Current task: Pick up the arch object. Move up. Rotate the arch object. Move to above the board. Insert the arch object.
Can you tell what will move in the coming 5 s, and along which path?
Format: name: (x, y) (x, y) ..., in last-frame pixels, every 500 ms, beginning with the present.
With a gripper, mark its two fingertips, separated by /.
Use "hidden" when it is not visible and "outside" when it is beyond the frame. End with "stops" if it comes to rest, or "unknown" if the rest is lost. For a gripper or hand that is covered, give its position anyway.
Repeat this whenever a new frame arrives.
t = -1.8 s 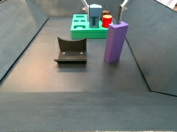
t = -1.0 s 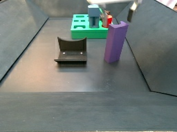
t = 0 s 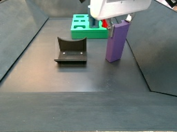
purple arch block: (117, 41) (117, 40) (118, 35) (116, 23) (115, 13) stops
gripper: (114, 35)/(122, 32) (114, 33)/(122, 31) (115, 28)/(123, 26) (115, 15)/(124, 14) outside (111, 0)/(122, 0) outside/(123, 1) outside/(122, 2) outside/(121, 2) outside/(120, 2) outside/(118, 2)

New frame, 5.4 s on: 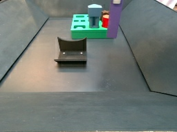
purple arch block: (115, 14) (115, 14) (115, 14) (115, 14) (115, 18) (115, 22) (113, 32) (112, 38) stops
gripper: outside/(116, 2) outside/(114, 1) outside/(112, 1) outside/(111, 1) (122, 0)/(111, 0) (120, 14)/(109, 14) (116, 30)/(107, 30) (116, 30)/(107, 31) (116, 30)/(107, 31) (123, 23)/(101, 23) (127, 12)/(103, 12)

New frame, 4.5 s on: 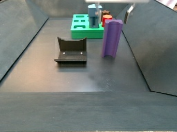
gripper: (123, 23)/(101, 23) (127, 12)/(103, 12) (125, 10)/(105, 13) (122, 9)/(108, 15) (118, 9)/(112, 16) (114, 8)/(116, 16) (111, 8)/(121, 16) (107, 8)/(124, 16) (105, 9)/(127, 15) (103, 10)/(128, 13) (103, 11)/(128, 12)

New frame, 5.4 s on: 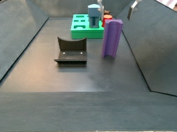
purple arch block: (112, 38) (113, 38) (120, 28) (127, 18) (131, 8) (119, 1) (109, 1) hidden hidden hidden hidden
gripper: (103, 20)/(126, 20) (106, 33)/(119, 33) (114, 27)/(124, 27) (124, 11)/(136, 11) outside outside outside outside outside outside outside

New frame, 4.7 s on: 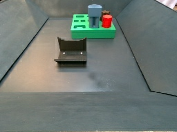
purple arch block: hidden hidden hidden (79, 1) (77, 7) (78, 10) (79, 12) (79, 12) (78, 13) (81, 14) (82, 17)
gripper: outside outside outside outside outside (74, 2)/(82, 2) (75, 4)/(83, 4) (76, 4)/(84, 4) (75, 4)/(82, 5) (77, 6)/(84, 6) (78, 11)/(86, 11)

